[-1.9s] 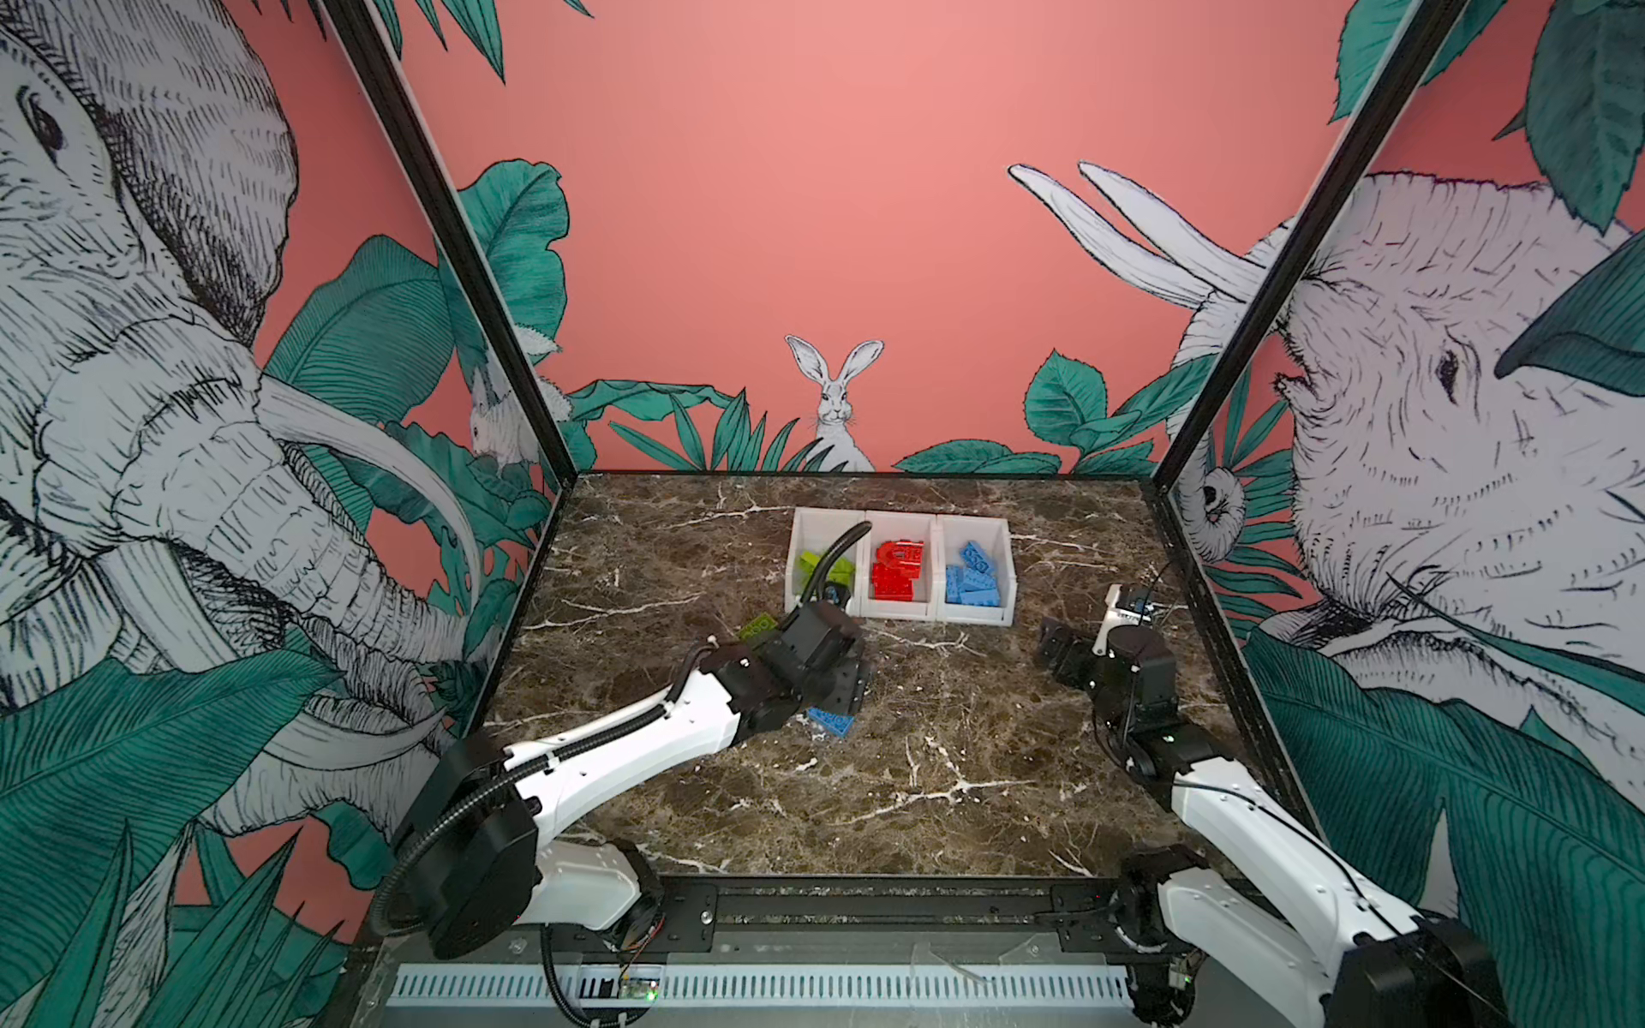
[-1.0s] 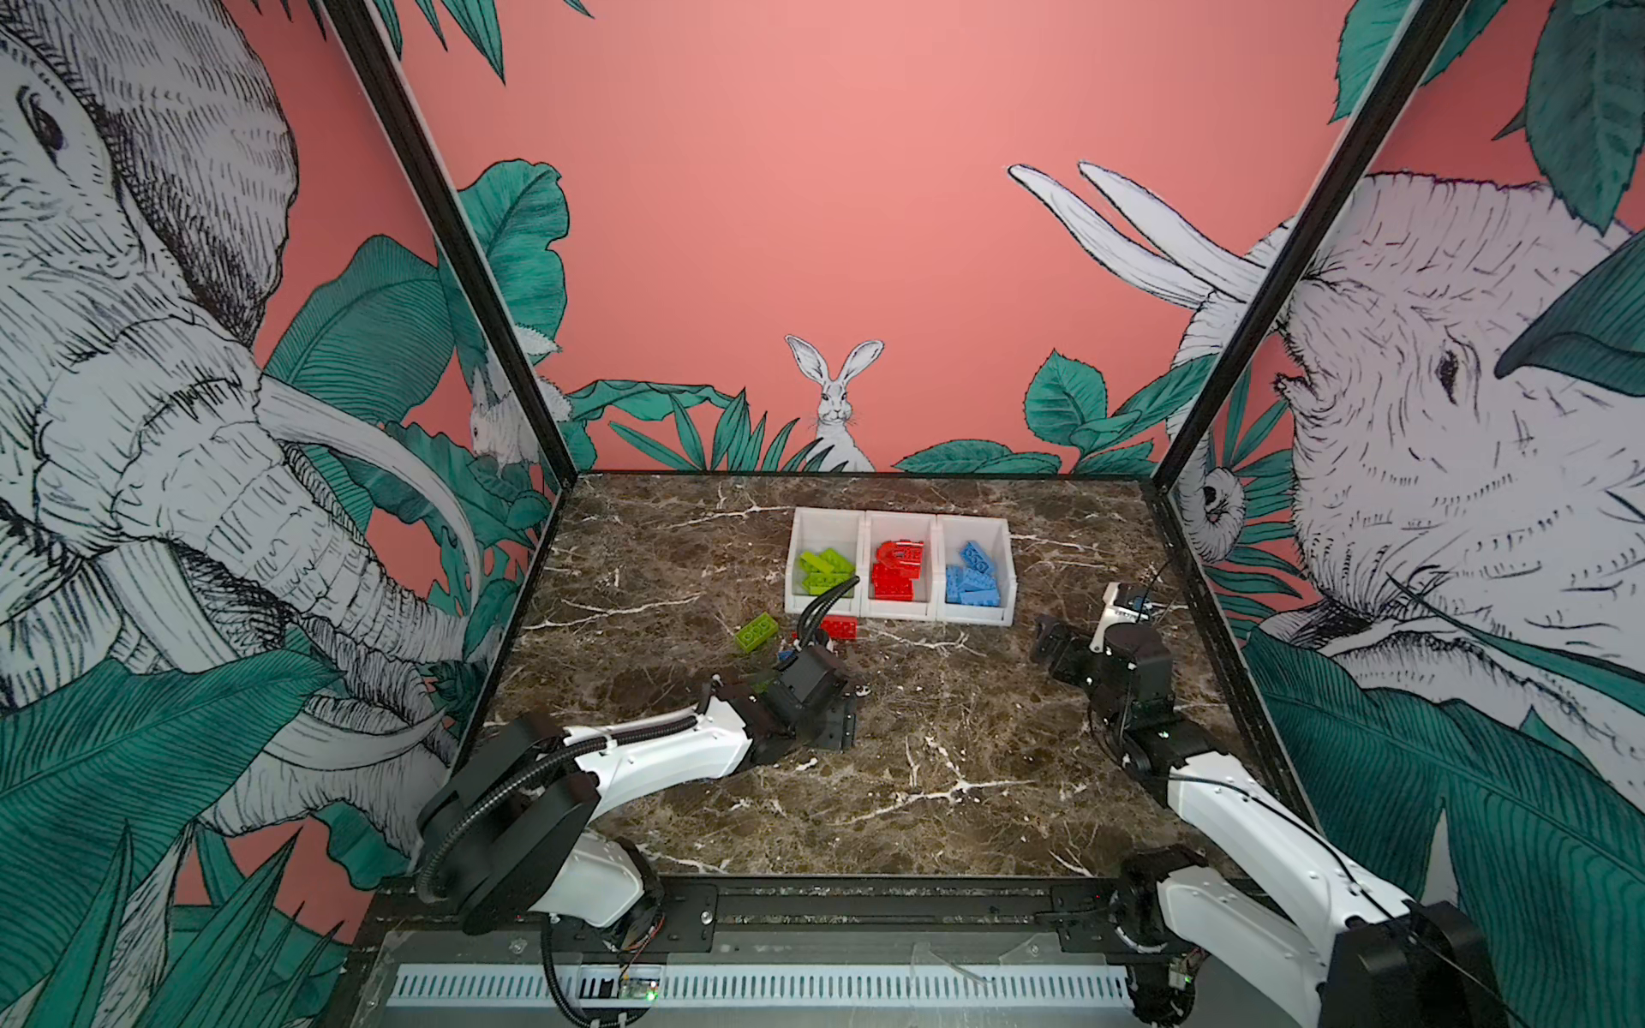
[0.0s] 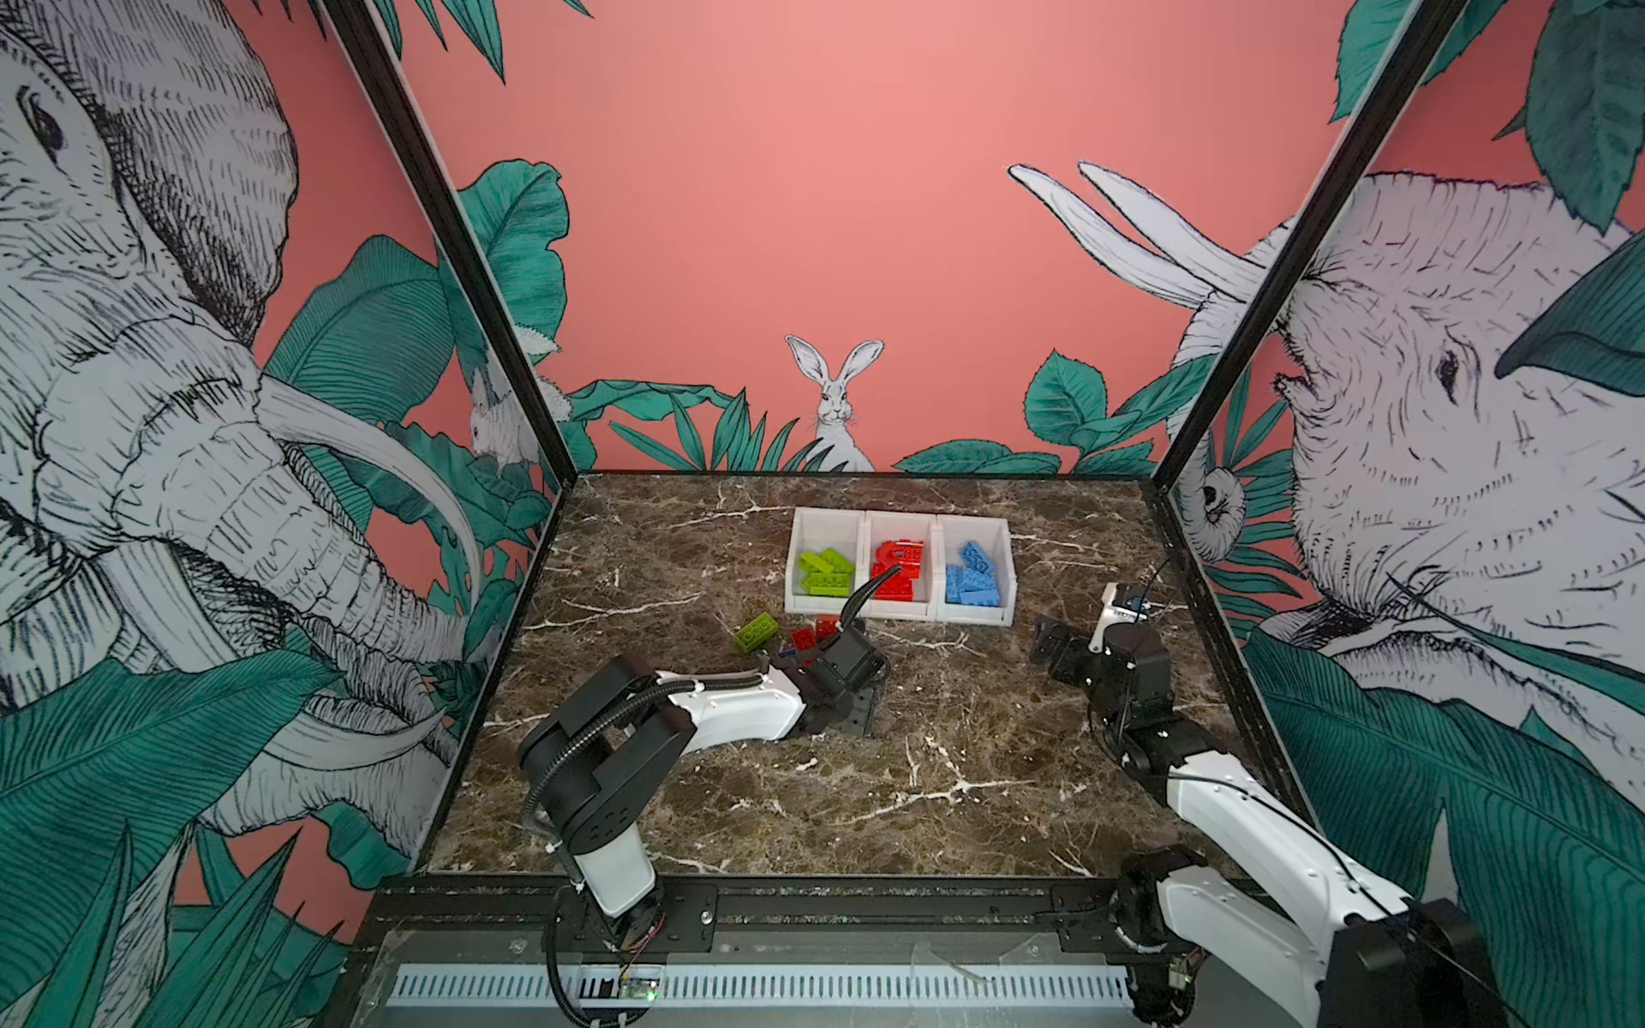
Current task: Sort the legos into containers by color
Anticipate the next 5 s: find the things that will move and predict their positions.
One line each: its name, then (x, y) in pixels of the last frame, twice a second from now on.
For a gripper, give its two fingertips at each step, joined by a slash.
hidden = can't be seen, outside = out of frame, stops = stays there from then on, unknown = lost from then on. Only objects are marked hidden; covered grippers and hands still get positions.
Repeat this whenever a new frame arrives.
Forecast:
left gripper: (851, 704)/(864, 735) (848, 704)/(859, 730) (872, 669)/(881, 692) (940, 609)/(941, 634) (986, 579)/(979, 608) (988, 568)/(976, 603) (971, 574)/(954, 610) (892, 618)/(874, 656) (844, 641)/(830, 679) (809, 654)/(801, 693) (810, 660)/(800, 698)

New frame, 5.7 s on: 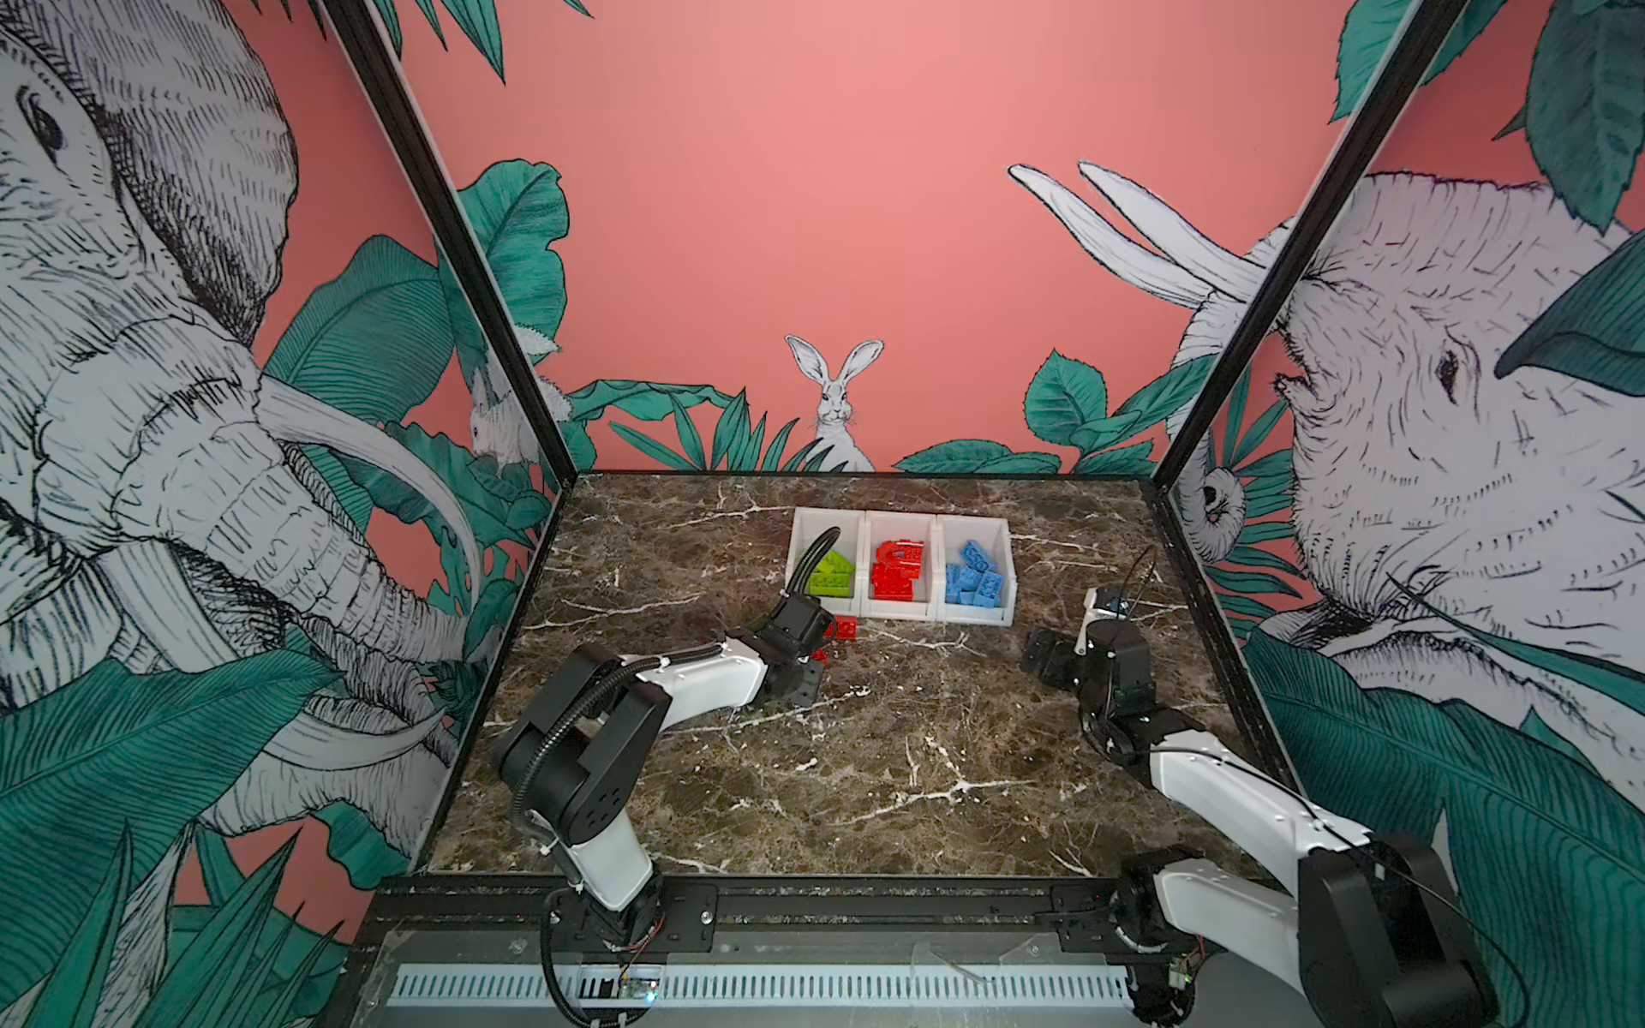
left gripper: (815, 668)/(802, 704) (815, 668)/(802, 704) (799, 666)/(786, 707) (804, 658)/(792, 696) (801, 646)/(791, 680) (795, 645)/(785, 681) (786, 652)/(776, 693) (800, 652)/(789, 689) (802, 660)/(789, 690) (826, 638)/(816, 665) (927, 562)/(914, 594)

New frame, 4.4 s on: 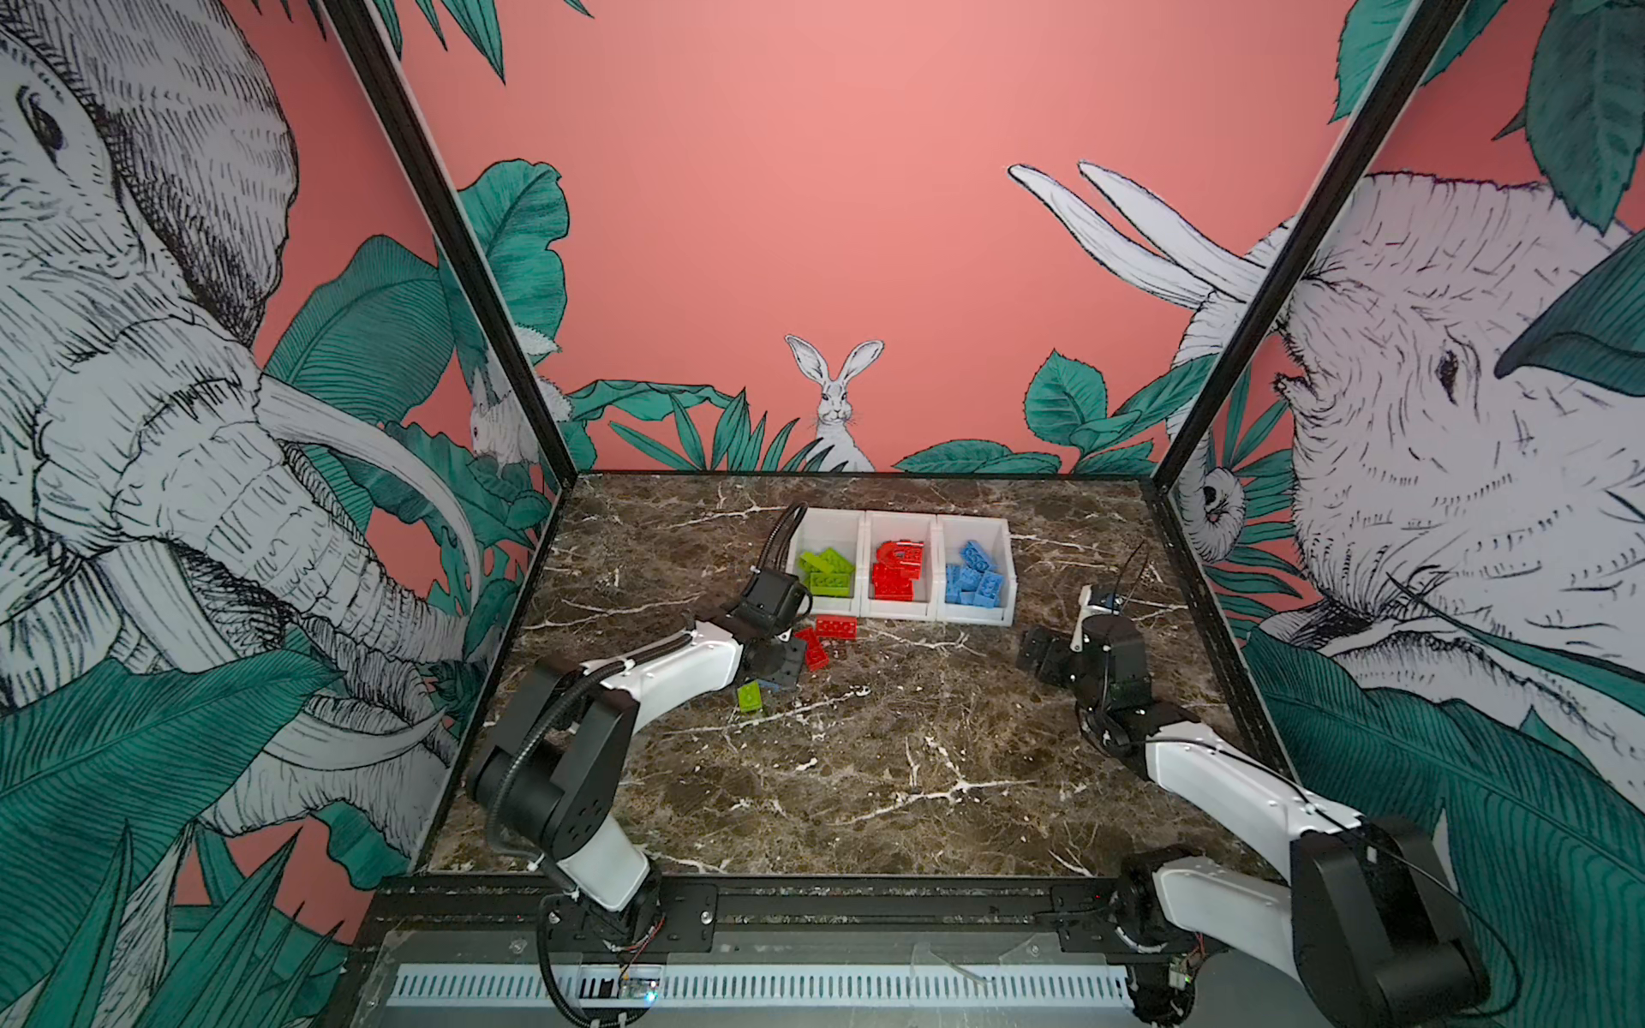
left gripper: (799, 658)/(789, 684) (900, 583)/(888, 613) (969, 542)/(956, 575) (961, 551)/(946, 586) (873, 595)/(857, 634) (788, 659)/(776, 700) (771, 687)/(763, 726) (778, 690)/(769, 726) (779, 693)/(769, 723) (779, 694)/(769, 722) (794, 643)/(786, 671)

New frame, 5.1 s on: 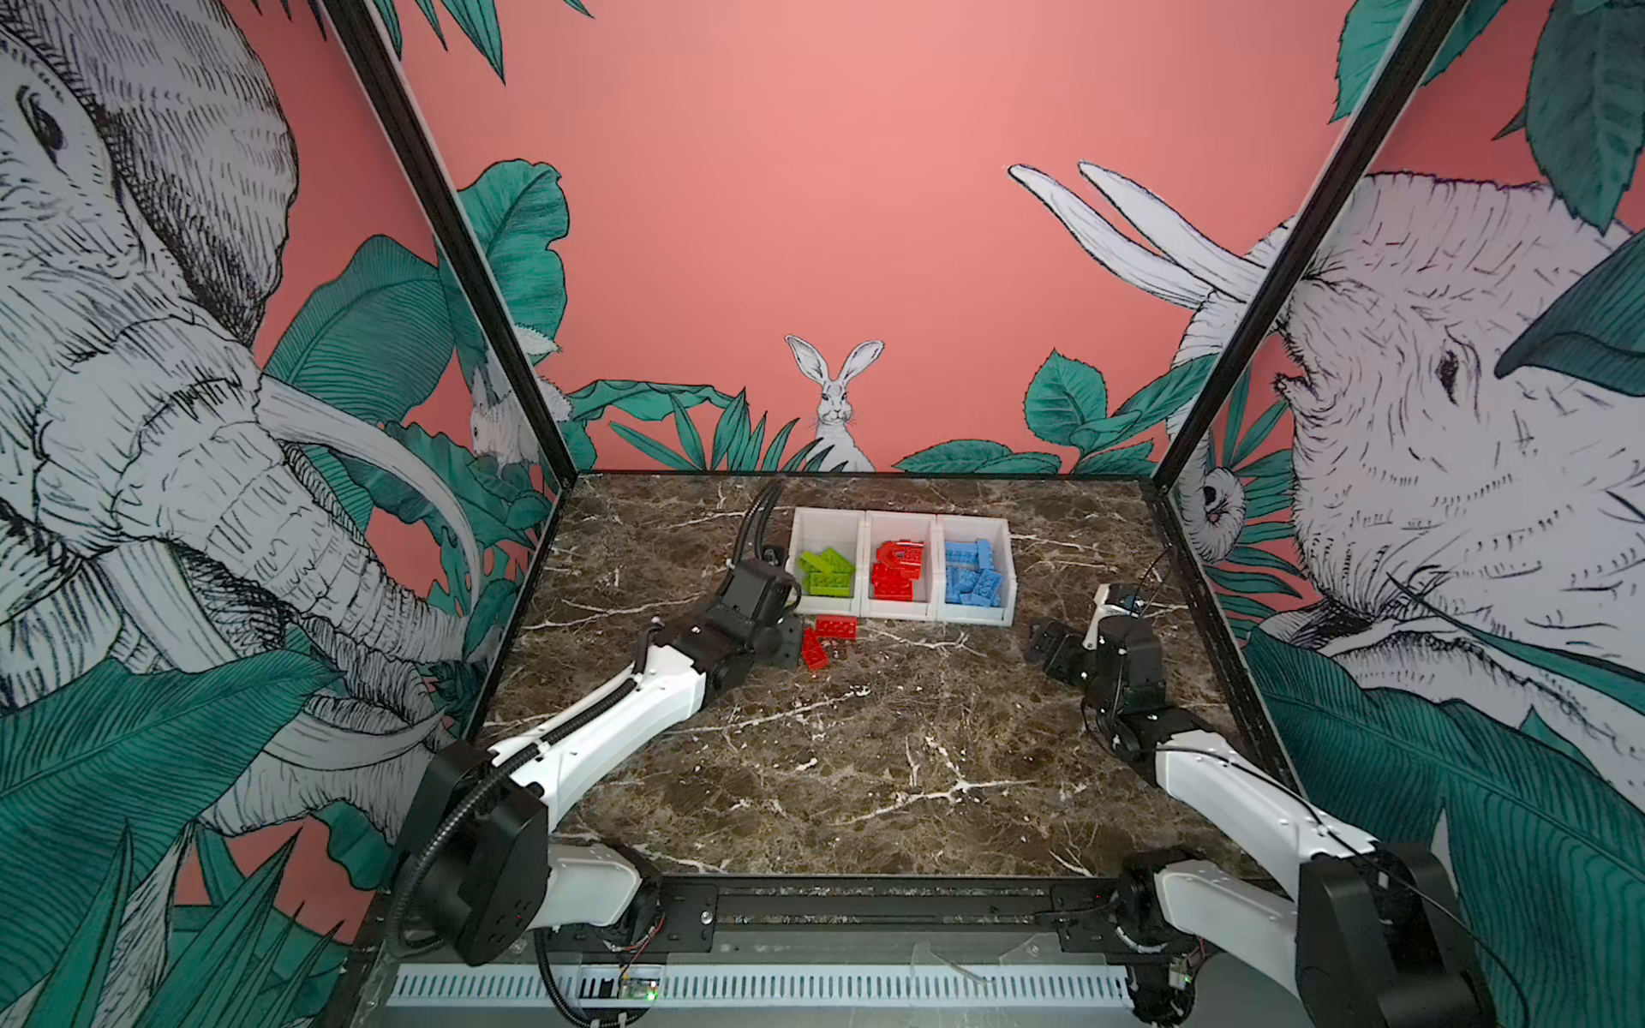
left gripper: (797, 635)/(789, 663) (832, 586)/(822, 616) (857, 549)/(845, 581) (838, 555)/(828, 596) (807, 601)/(793, 640) (791, 627)/(777, 664) (783, 623)/(770, 657) (781, 619)/(769, 651) (777, 619)/(764, 652) (772, 604)/(760, 640) (767, 585)/(756, 624)

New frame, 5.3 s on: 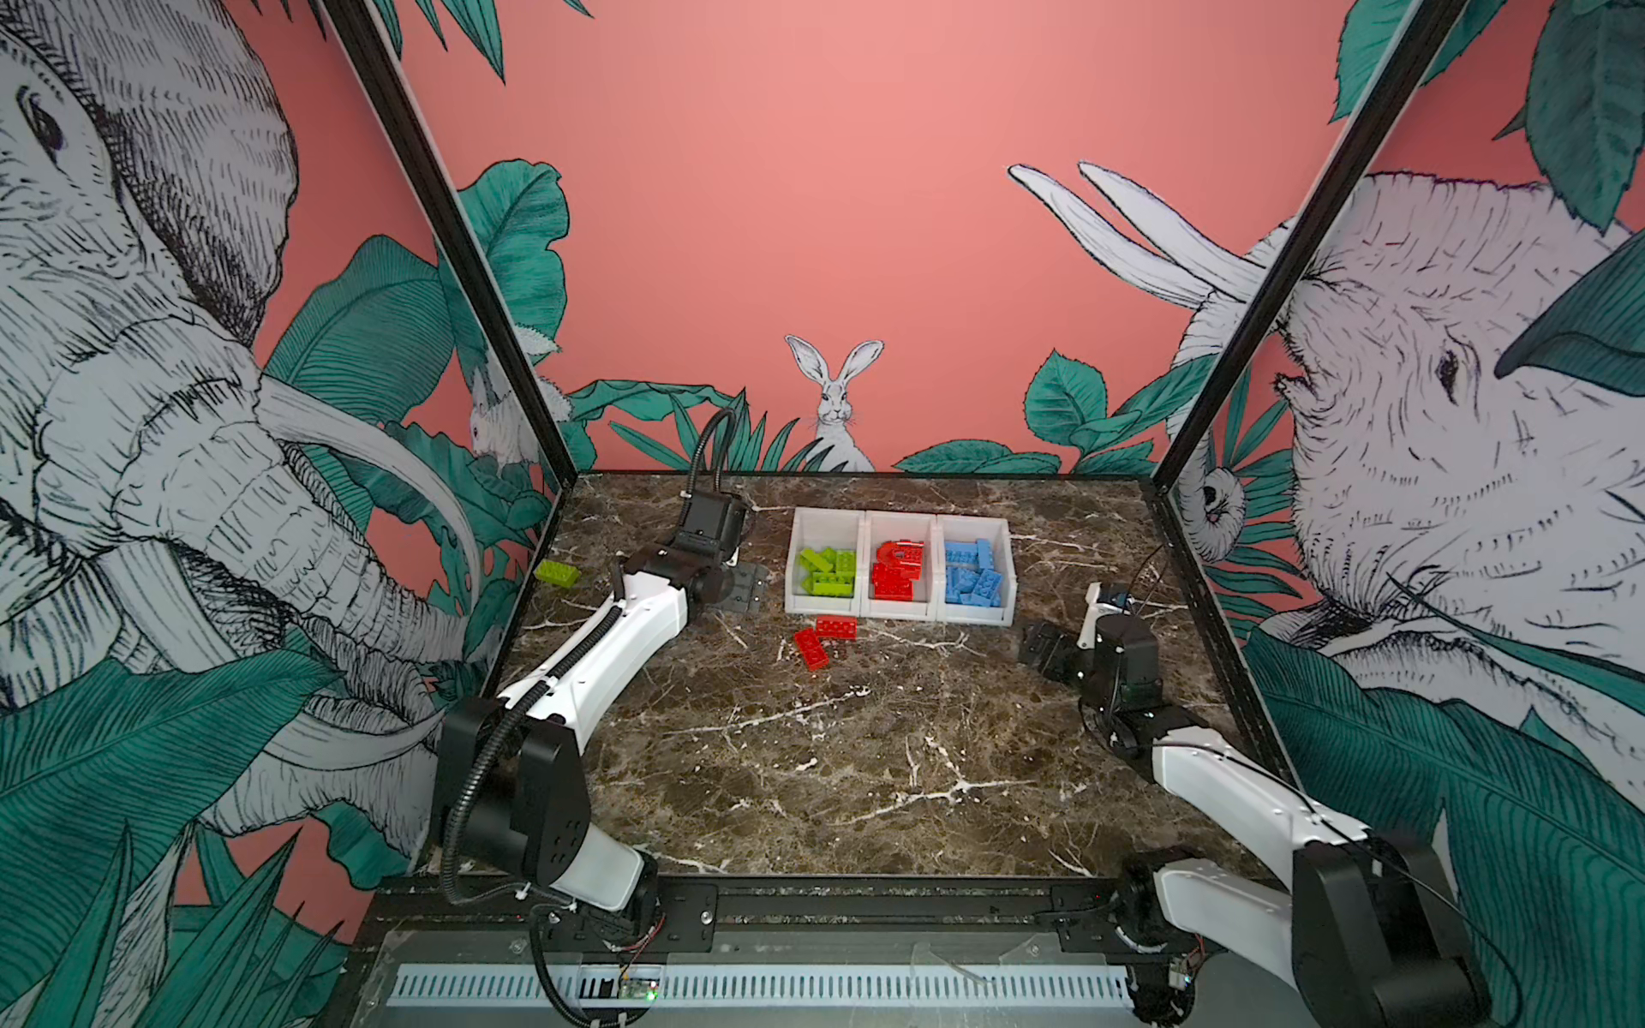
green lego brick: (558, 573) hidden hidden (558, 576) (558, 576) (564, 576) (602, 564) (630, 575) hidden (653, 586) (653, 588)
left gripper: (763, 573)/(753, 614) (650, 522)/(653, 560) (637, 537)/(643, 568) (615, 530)/(621, 561) (595, 531)/(602, 560) (599, 526)/(607, 553) (634, 514)/(639, 542) (651, 532)/(656, 560) (661, 554)/(664, 584) stops
right gripper: (1028, 619)/(1018, 658) (1010, 596)/(1020, 645) (1013, 645)/(1033, 696) (1005, 654)/(1026, 704) (1002, 658)/(1023, 705) stops

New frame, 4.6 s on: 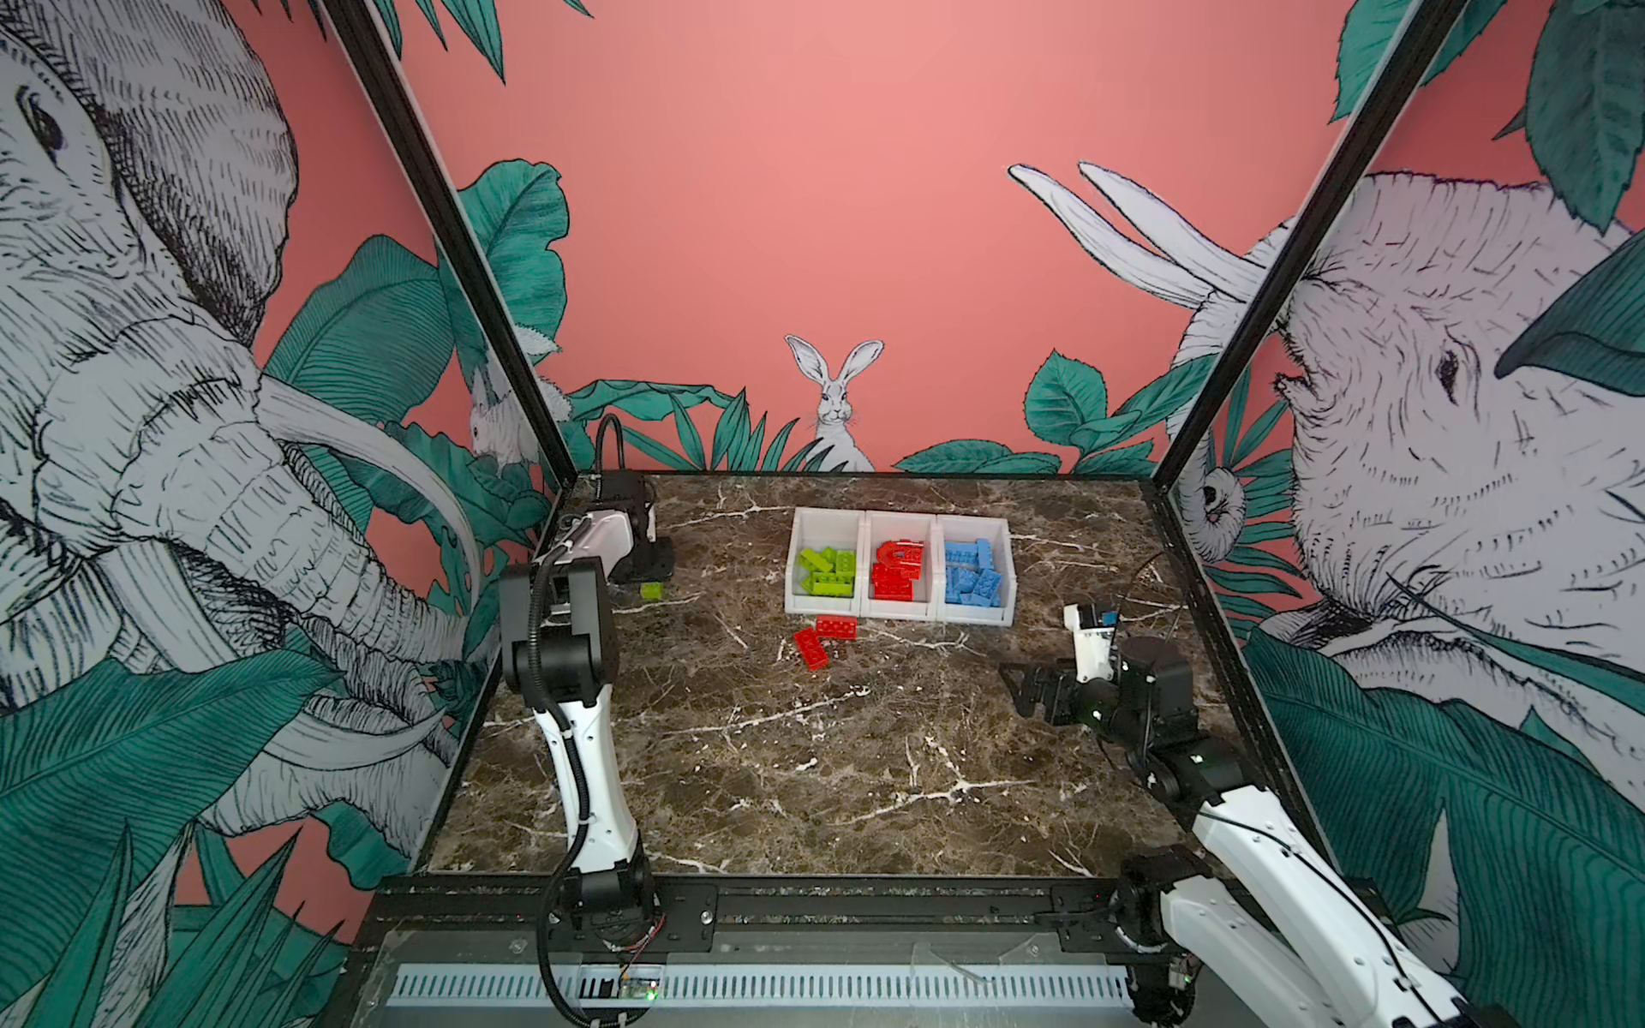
green lego brick: (653, 586) (653, 589) (779, 527) (816, 543) (829, 550) stops
red lego brick: (810, 648) (810, 648) (810, 648) (810, 648) (810, 648) (810, 648) hidden hidden (838, 591) (897, 558) (899, 561)
left gripper: (668, 550)/(668, 581) (671, 555)/(668, 583) (784, 511)/(776, 540) (821, 517)/(813, 545) (803, 518)/(797, 550) (730, 588)/(732, 625) (694, 637)/(699, 678) (696, 635)/(704, 678) stops
right gripper: (995, 668)/(1020, 714) (997, 668)/(1020, 714) (1000, 671)/(1023, 717) (1011, 682)/(1034, 730) (960, 682)/(986, 726) (846, 672)/(869, 713) (784, 650)/(805, 691) (789, 655)/(802, 681) (830, 599)/(843, 625) (892, 563)/(902, 591) (842, 622)/(854, 661)

